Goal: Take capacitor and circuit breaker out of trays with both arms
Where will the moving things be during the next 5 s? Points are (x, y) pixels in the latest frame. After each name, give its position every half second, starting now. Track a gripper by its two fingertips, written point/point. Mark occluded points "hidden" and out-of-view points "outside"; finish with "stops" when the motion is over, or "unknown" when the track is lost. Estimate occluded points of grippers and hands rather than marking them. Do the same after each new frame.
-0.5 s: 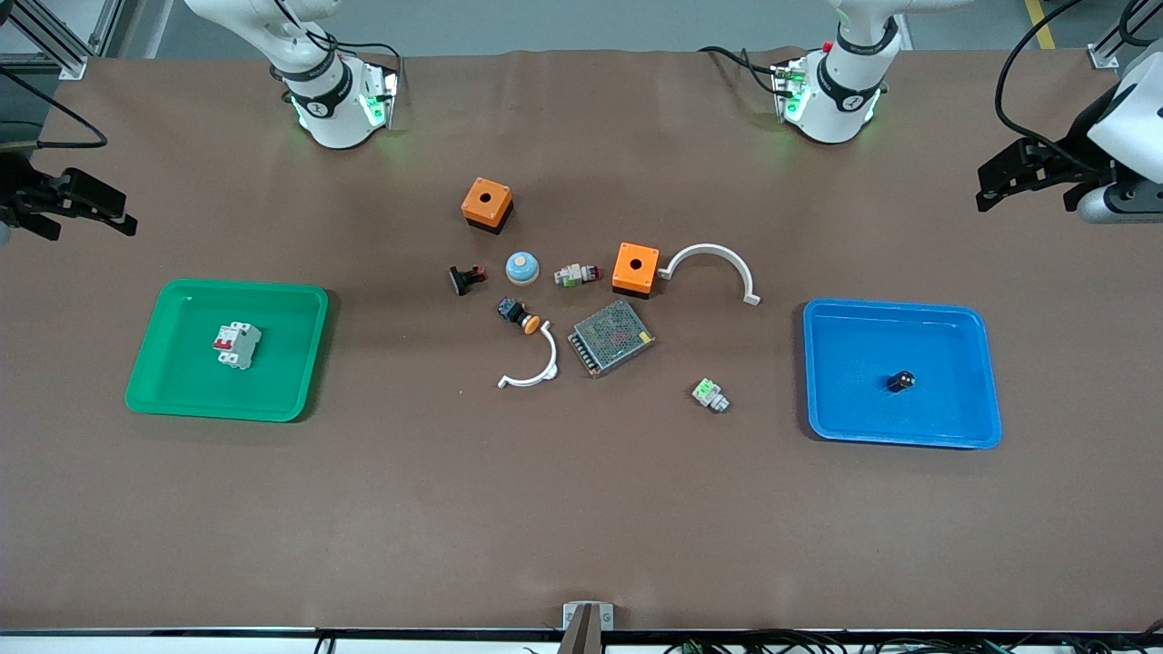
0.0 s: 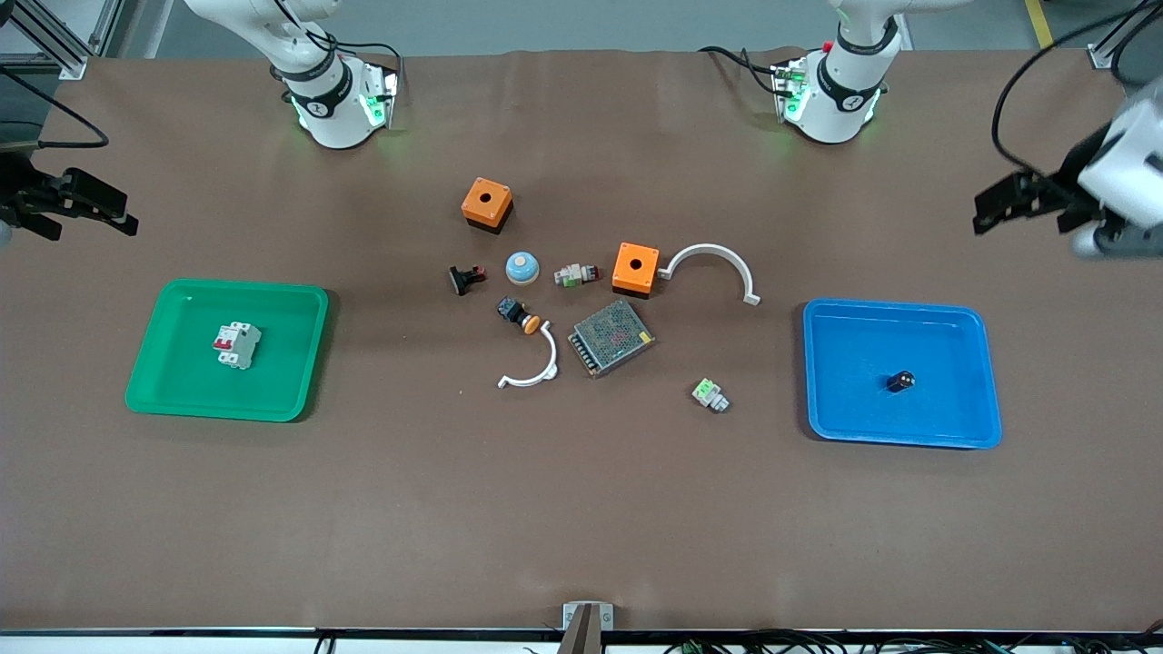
white and red circuit breaker: (236, 343) (236, 343) (236, 343) (236, 343) (236, 343) (238, 344) (268, 347) (348, 349) (449, 344) (473, 354) (478, 356)
small black capacitor: (899, 381) (899, 381) (899, 381) (899, 381) (899, 381) (897, 382) (867, 376) (796, 354) (711, 325) (693, 322) (705, 323)
robot's left gripper: (978, 229)/(1054, 228) (955, 333)/(1018, 328) (912, 372)/(963, 367) (880, 379)/(920, 374) (885, 382)/(915, 380) (890, 385)/(907, 384) (866, 387)/(883, 386) (787, 362)/(804, 358) (712, 328)/(727, 322) (695, 324)/(710, 318) (705, 347)/(747, 329)
robot's right gripper: (64, 234)/(134, 229) (59, 249)/(129, 246) (87, 335)/(146, 340) (163, 348)/(212, 353) (206, 342)/(250, 347) (225, 345)/(252, 348) (235, 347)/(255, 346) (349, 352)/(370, 351) (444, 341)/(464, 343) (471, 350)/(489, 354) (458, 358)/(489, 365)

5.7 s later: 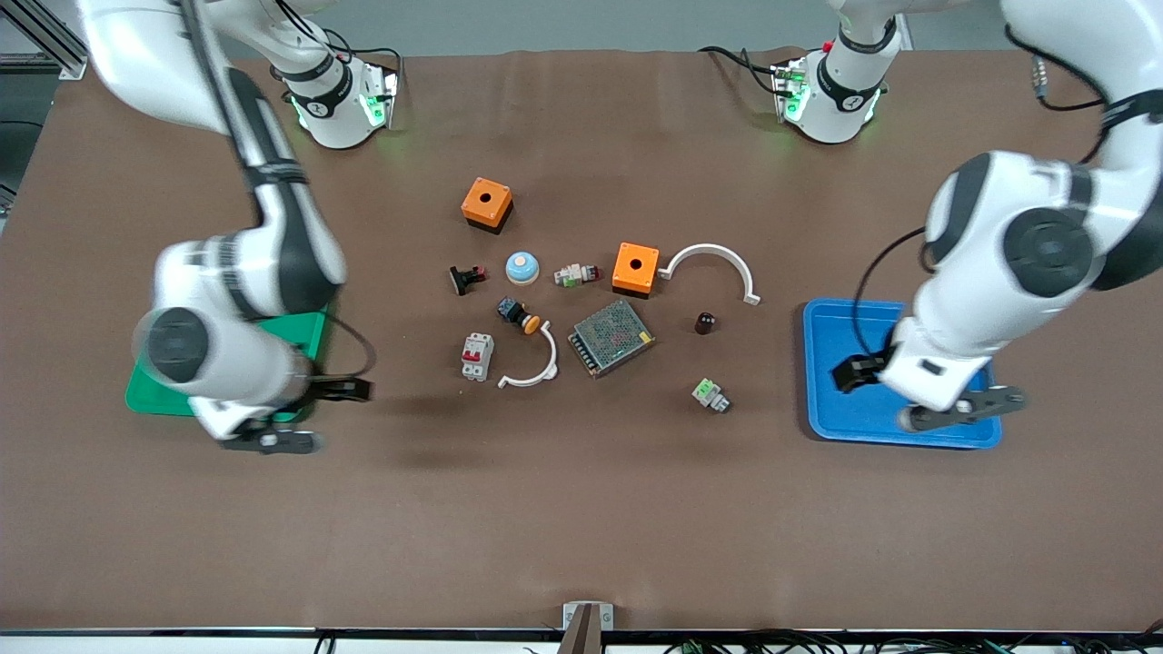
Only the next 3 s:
robot's left gripper: (847, 386)/(910, 373) (926, 348)/(1000, 338) (942, 261)/(1023, 257) (961, 217)/(1038, 211) (959, 203)/(1037, 199) stops
robot's right gripper: (303, 392)/(359, 395) (169, 372)/(229, 374) (98, 354)/(162, 359) (69, 328)/(135, 327) (78, 283)/(146, 279) (70, 256)/(140, 252) (56, 238)/(127, 234)

